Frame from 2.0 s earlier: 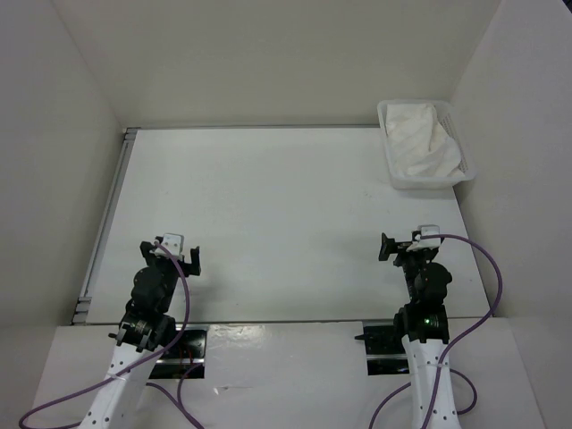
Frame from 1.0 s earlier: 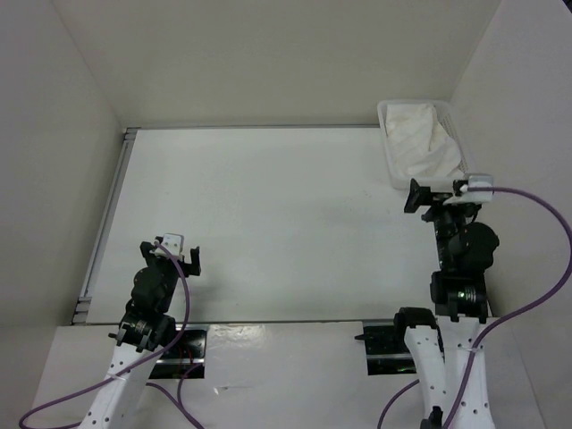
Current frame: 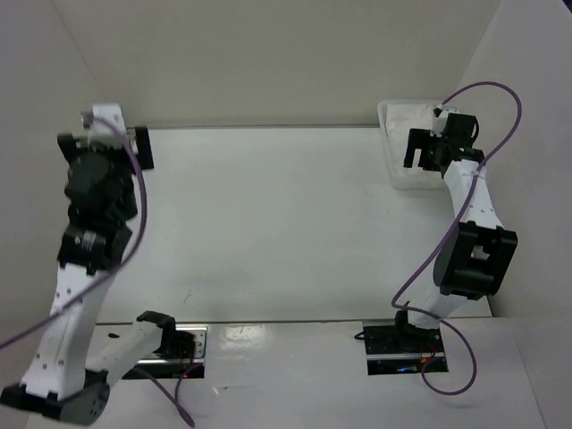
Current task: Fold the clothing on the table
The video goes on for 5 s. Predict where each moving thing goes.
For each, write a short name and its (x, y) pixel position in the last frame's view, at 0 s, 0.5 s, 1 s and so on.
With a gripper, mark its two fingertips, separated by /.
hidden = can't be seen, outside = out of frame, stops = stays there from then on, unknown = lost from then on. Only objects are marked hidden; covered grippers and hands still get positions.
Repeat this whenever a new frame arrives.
white pleated skirt: (420, 143) (420, 143) (420, 143) (420, 143) (420, 140) (416, 123) (351, 150) (304, 222) stops
robot's left gripper: (89, 139)/(135, 135) (134, 162)/(169, 165) (151, 178)/(182, 177) (153, 178)/(184, 177) (154, 178)/(185, 177) (156, 179)/(186, 178) (156, 177)/(187, 176) (163, 174)/(193, 175) (211, 207)/(227, 208) (223, 202)/(239, 199) (237, 202)/(238, 202)
robot's right gripper: (405, 161)/(434, 164) (410, 137)/(439, 138) (404, 124)/(431, 124) (391, 143)/(416, 141) (406, 141)/(406, 141) (431, 69)/(431, 69) (319, 98)/(344, 82) (319, 169)/(341, 157) (331, 187)/(353, 174) stops

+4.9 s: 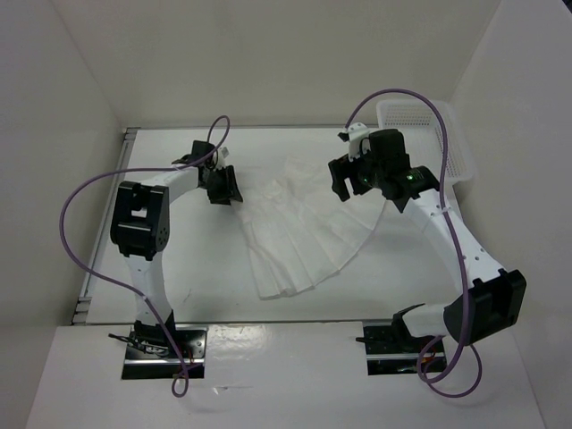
white pleated skirt: (304, 222) (299, 222) (294, 223) (291, 224) (292, 224) (293, 225) (293, 225) (291, 225) (286, 221) (280, 213) (279, 216)
robot's left gripper: (232, 203)/(243, 201) (218, 193)/(218, 193) (220, 197)/(220, 197) (228, 200)/(228, 200) (229, 201)/(229, 201) (229, 202)/(229, 202) (229, 203)/(229, 203) (229, 203)/(229, 203) (218, 174)/(218, 174) (200, 178)/(221, 186) (165, 164)/(195, 165)
robot's right gripper: (333, 188)/(355, 174) (316, 186)/(336, 171) (290, 167)/(303, 153) (289, 155)/(301, 143) (287, 166)/(297, 156) (284, 169)/(294, 159) (280, 173)/(289, 163) (290, 169)/(290, 169) (298, 145)/(298, 145) (313, 137)/(329, 131) (287, 160)/(307, 149)

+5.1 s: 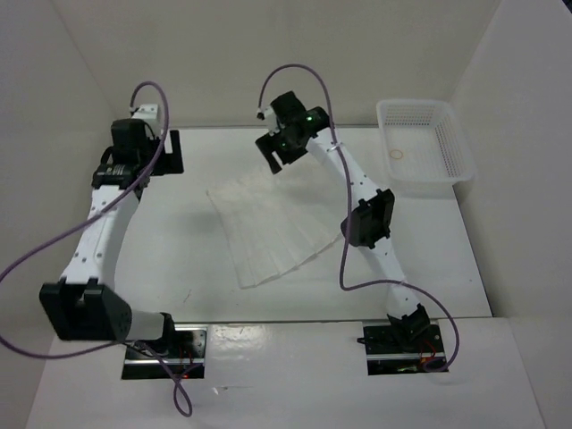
white pleated skirt: (279, 216) (279, 216) (279, 217) (282, 222) (286, 228) (288, 232) (288, 232) (282, 240) stops
robot's left gripper: (150, 161)/(182, 161) (145, 192)/(179, 192) (143, 200)/(176, 200) (143, 202)/(176, 202) (148, 204)/(180, 205) (195, 201)/(222, 208) (207, 202)/(233, 208) (213, 196)/(238, 202) (211, 196)/(237, 203) (198, 167)/(217, 171) (213, 189)/(227, 190)
robot's right gripper: (274, 172)/(293, 159) (303, 202)/(330, 184) (294, 209)/(316, 191) (297, 209)/(318, 192) (300, 230)/(319, 211) (296, 238)/(314, 218) (297, 241)/(314, 220) (286, 259)/(300, 236) (287, 266)/(300, 242) (287, 221)/(301, 196) (312, 214)/(328, 194)

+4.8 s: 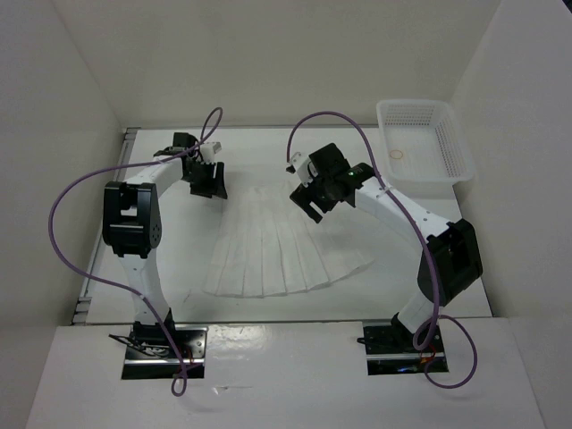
white pleated skirt: (281, 241) (281, 241) (281, 241) (281, 241) (282, 241) (283, 242) (283, 243) (285, 243) (287, 218) (287, 208) (283, 219)
robot's left gripper: (213, 196)/(227, 196) (217, 185)/(231, 186) (224, 192)/(228, 192) (227, 193)/(228, 193) (227, 193)/(227, 193) (227, 194)/(228, 194) (229, 195)/(230, 195) (233, 194)/(233, 194) (231, 170)/(232, 170) (229, 144)/(229, 144) (230, 204)/(230, 205)
robot's right gripper: (309, 216)/(325, 195) (316, 212)/(333, 193) (323, 201)/(342, 183) (322, 185)/(339, 175) (314, 181)/(328, 172) (311, 178)/(322, 171) (309, 179)/(319, 174) (313, 181)/(313, 181) (321, 163)/(321, 163) (332, 144)/(332, 144) (335, 174)/(335, 174)

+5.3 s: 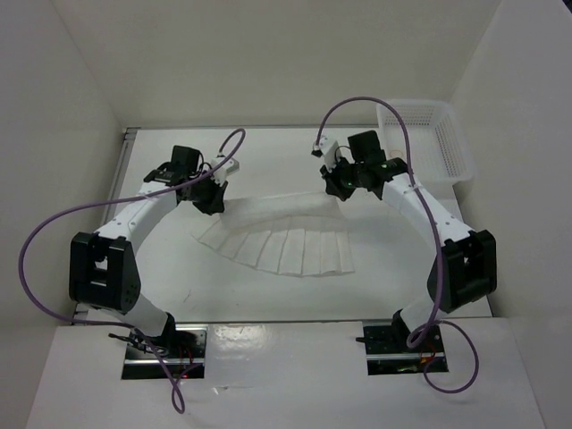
white pleated skirt: (279, 231) (270, 226) (270, 204) (271, 193) (269, 196) (266, 209) (260, 230) (256, 260) (258, 241) (256, 226) (253, 238)
robot's left gripper: (222, 209)/(223, 209) (219, 160)/(220, 160) (221, 158)/(221, 159) (216, 148)/(217, 149) (212, 148)/(213, 148) (210, 188)/(211, 188) (205, 199)/(205, 200) (196, 217)/(196, 217) (207, 183)/(208, 184) (204, 161)/(205, 161) (187, 186)/(188, 187)
robot's right gripper: (327, 191)/(327, 191) (326, 184)/(326, 184) (329, 160)/(329, 160) (324, 138)/(324, 138) (321, 149)/(321, 149) (315, 188)/(315, 188) (316, 201)/(316, 201) (312, 218)/(312, 218) (313, 184)/(313, 184) (309, 169)/(309, 169) (300, 189)/(300, 189)

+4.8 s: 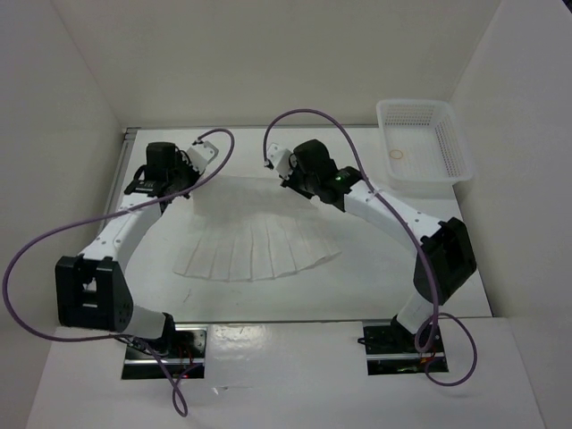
white pleated skirt: (253, 230) (253, 249) (252, 250) (270, 229) (294, 202) (306, 189) (307, 194) (311, 206) (314, 214) (316, 215) (318, 216)
robot's left gripper: (191, 179)/(191, 179) (190, 207)/(190, 207) (191, 210)/(191, 211) (190, 167)/(190, 167) (196, 153)/(211, 162) (254, 181)/(270, 192) (257, 192)/(274, 202) (260, 223)/(274, 235) (246, 180)/(263, 188) (259, 179)/(274, 182) (259, 170)/(274, 172)
robot's right gripper: (301, 181)/(301, 181) (302, 205)/(302, 205) (302, 206)/(302, 206) (331, 150)/(331, 150) (326, 139)/(326, 139) (331, 162)/(331, 162) (343, 163)/(343, 163) (342, 161)/(342, 161) (340, 163)/(340, 163) (339, 170)/(339, 170) (340, 165)/(340, 165)

